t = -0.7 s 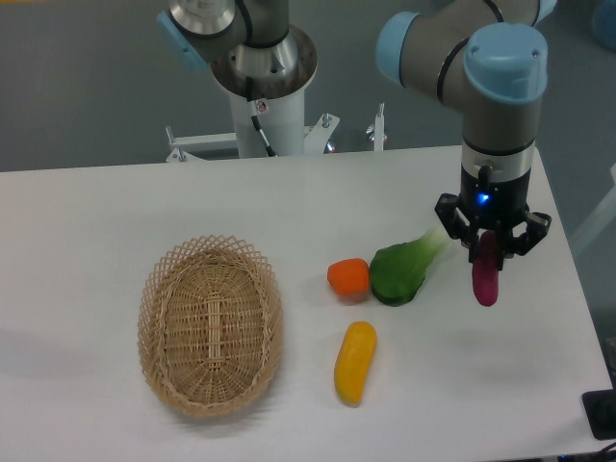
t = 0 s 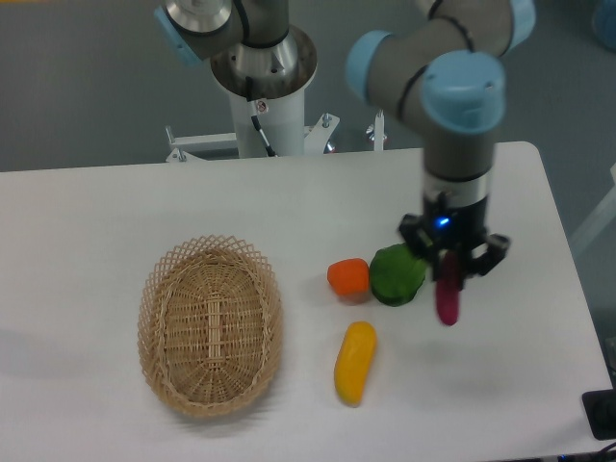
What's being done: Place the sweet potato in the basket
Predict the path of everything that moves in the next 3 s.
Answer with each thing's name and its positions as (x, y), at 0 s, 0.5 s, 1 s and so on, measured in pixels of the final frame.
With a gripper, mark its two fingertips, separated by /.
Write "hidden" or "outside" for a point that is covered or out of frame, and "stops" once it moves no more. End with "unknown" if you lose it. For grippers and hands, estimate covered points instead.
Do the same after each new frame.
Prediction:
purple sweet potato: (448, 289) (311, 335) (228, 324) (213, 325) (216, 327) (222, 328) (222, 328)
gripper: (462, 280)/(444, 274) (320, 329)/(302, 327) (233, 316)/(217, 312) (222, 320)/(207, 316) (240, 324)/(195, 311) (295, 324)/(242, 317) (432, 294)/(371, 289)

